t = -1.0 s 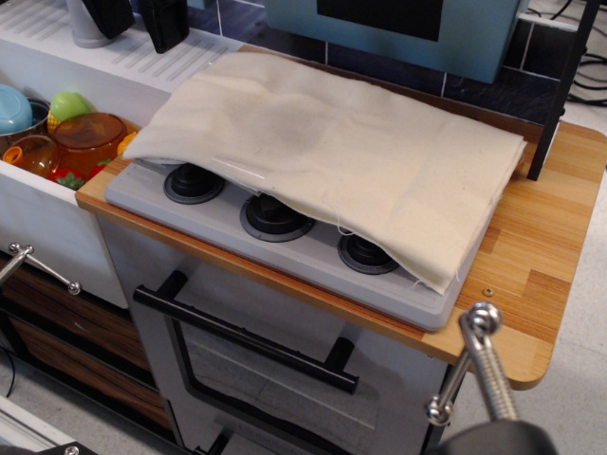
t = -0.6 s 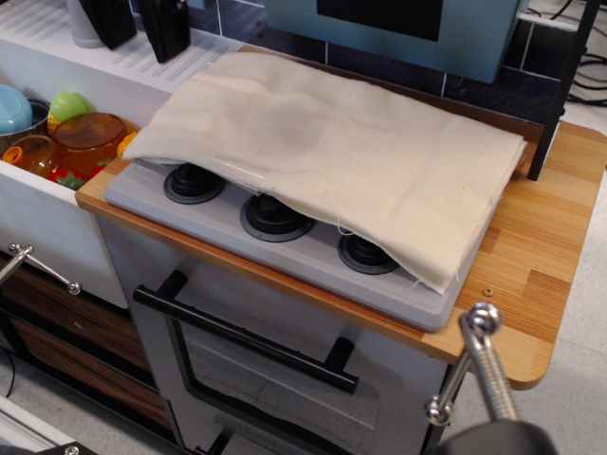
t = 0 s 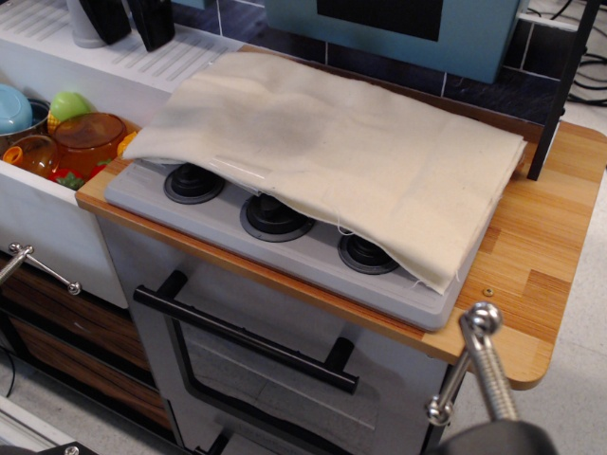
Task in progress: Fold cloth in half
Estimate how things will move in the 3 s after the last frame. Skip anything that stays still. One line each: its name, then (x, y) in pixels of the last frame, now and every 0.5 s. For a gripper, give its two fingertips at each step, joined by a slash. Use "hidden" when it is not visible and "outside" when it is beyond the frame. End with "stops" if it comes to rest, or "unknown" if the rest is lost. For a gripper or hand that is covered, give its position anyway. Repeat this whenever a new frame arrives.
cream cloth: (339, 155) (338, 155) (337, 155) (337, 151) (337, 150) (343, 140) (353, 133)
black robot gripper: (110, 43)/(153, 49) (132, 70)/(172, 77) (140, 105)/(180, 111) (155, 110)/(190, 116) (175, 100)/(195, 106) (195, 52)/(212, 59) (228, 27)/(244, 34)

